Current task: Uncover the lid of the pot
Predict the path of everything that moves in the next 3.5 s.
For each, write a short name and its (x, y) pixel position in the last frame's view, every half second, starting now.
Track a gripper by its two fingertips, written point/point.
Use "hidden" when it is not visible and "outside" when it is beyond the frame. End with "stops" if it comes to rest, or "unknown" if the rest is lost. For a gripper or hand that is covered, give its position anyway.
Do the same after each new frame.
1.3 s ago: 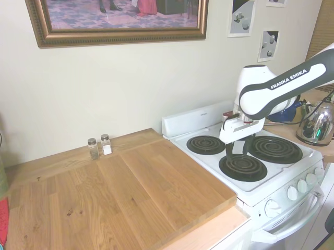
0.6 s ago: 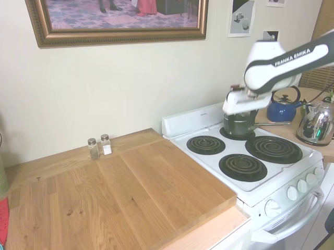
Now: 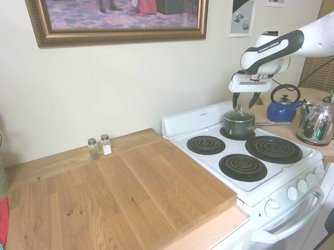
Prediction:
glass pot lid: (240, 115) (240, 115) (240, 115) (240, 115) (240, 107) (218, 127) (192, 147) (171, 162)
robot gripper: (234, 108)/(249, 108) (237, 108)/(248, 108) (238, 109)/(243, 109) (239, 109)/(241, 110) (239, 101)/(242, 101) (218, 119)/(221, 118) (193, 139)/(196, 137) (172, 155)/(175, 152)

